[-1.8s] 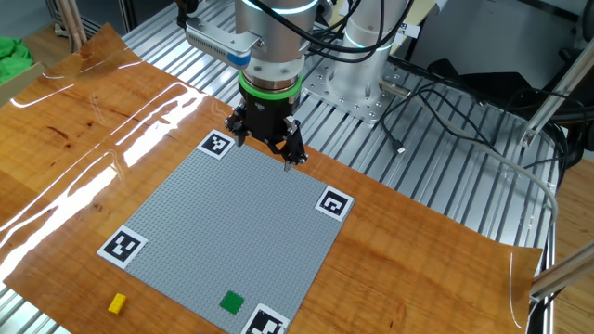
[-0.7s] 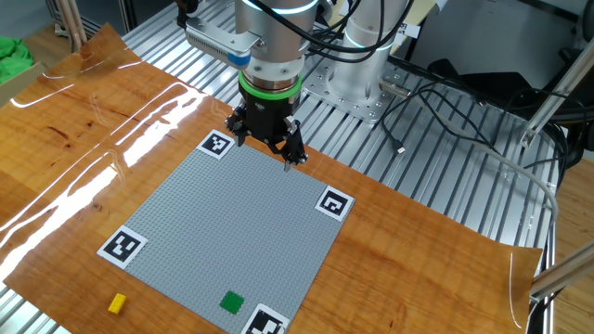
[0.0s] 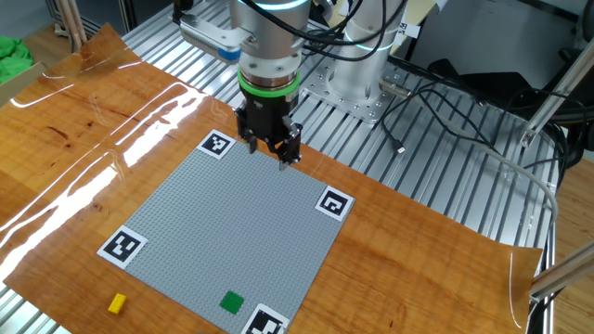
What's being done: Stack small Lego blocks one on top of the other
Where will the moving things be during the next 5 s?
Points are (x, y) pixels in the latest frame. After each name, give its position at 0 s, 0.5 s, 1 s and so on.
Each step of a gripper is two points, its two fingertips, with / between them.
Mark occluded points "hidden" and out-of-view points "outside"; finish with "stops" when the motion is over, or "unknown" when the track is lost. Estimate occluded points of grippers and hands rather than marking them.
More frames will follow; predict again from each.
black two-finger robot gripper: (251, 152)/(282, 170) (270, 167)/(274, 169) (272, 176)/(276, 178) (274, 185)/(278, 187) (275, 195)/(278, 198) (276, 209)/(278, 212) (277, 217)/(279, 220) (277, 217)/(279, 220) (279, 217)/(281, 221) (280, 221)/(282, 225) (277, 232)/(278, 236)

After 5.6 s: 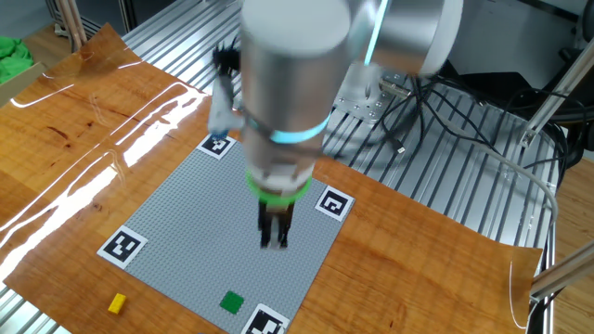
black two-finger robot gripper: (274, 245)/(274, 250) (256, 286)/(256, 291) (232, 328)/(231, 332) outside outside outside outside outside outside outside outside

